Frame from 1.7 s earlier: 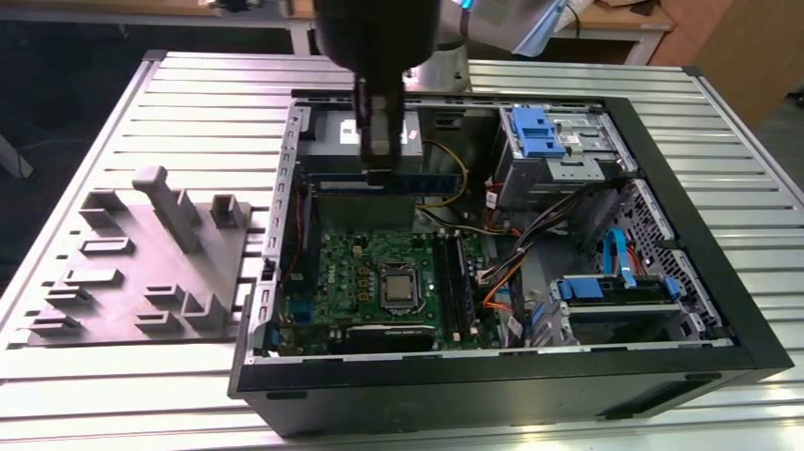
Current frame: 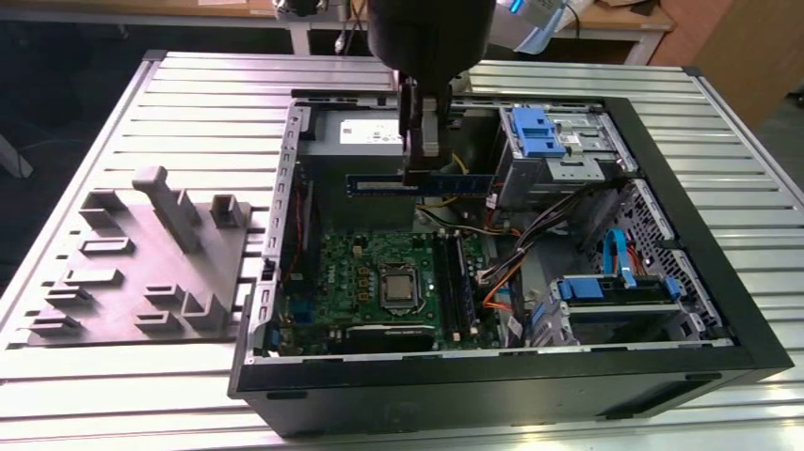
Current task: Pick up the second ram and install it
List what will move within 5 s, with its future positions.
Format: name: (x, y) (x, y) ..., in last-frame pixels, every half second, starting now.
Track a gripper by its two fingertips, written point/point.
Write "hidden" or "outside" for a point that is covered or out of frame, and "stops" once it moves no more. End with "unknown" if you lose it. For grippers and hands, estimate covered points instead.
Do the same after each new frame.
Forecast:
blue RAM stick: (420, 185) (419, 191) (418, 196) (417, 200) (416, 204) (415, 209) (413, 215) (410, 220) (408, 225) stops
gripper: (415, 181)/(415, 182) (415, 187)/(415, 188) (414, 193)/(414, 195) (413, 198)/(413, 199) (412, 201)/(412, 202) (411, 206)/(411, 207) (408, 212)/(408, 213) (405, 217)/(405, 219) (403, 222)/(403, 223) stops

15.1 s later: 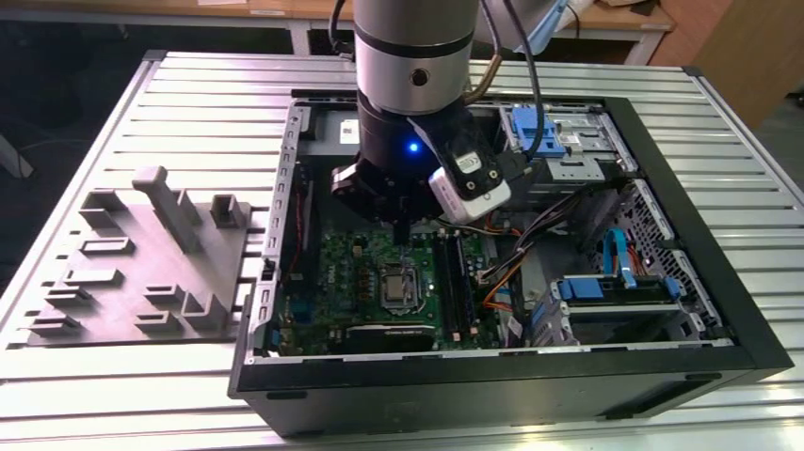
blue RAM stick: (403, 243) (410, 244) (417, 245) (427, 246) (436, 247) (443, 247) (447, 248) (448, 252) (450, 254) (454, 258) (456, 261)
gripper: (402, 238)/(400, 239) (408, 239)/(406, 239) (416, 239)/(414, 239) (425, 240)/(423, 240) (433, 240)/(431, 240) (439, 240)/(437, 240) (442, 240)/(441, 240) (443, 243)/(441, 243) (444, 247)/(443, 247) (450, 248)/(448, 248) (453, 251)/(451, 251)

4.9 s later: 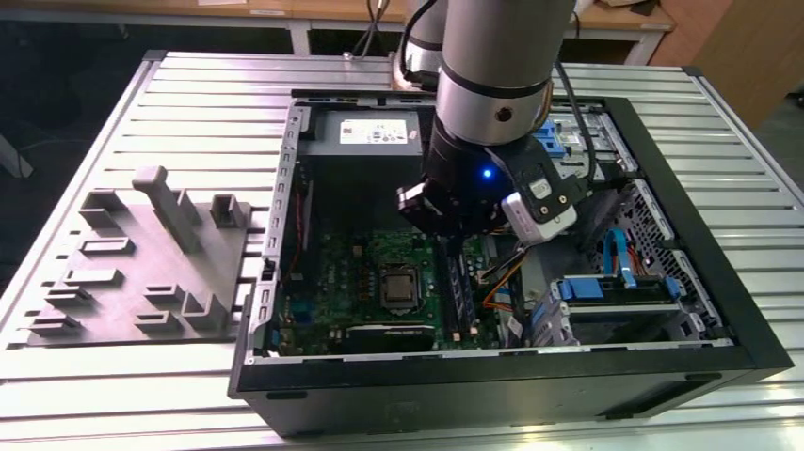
blue RAM stick: (456, 261) (457, 263) (457, 266) (457, 270) (456, 274) (457, 276) stops
gripper: (452, 250)/(451, 250) (454, 252)/(452, 252) (454, 255)/(453, 255) (453, 259)/(452, 259) (453, 263)/(452, 263) stops

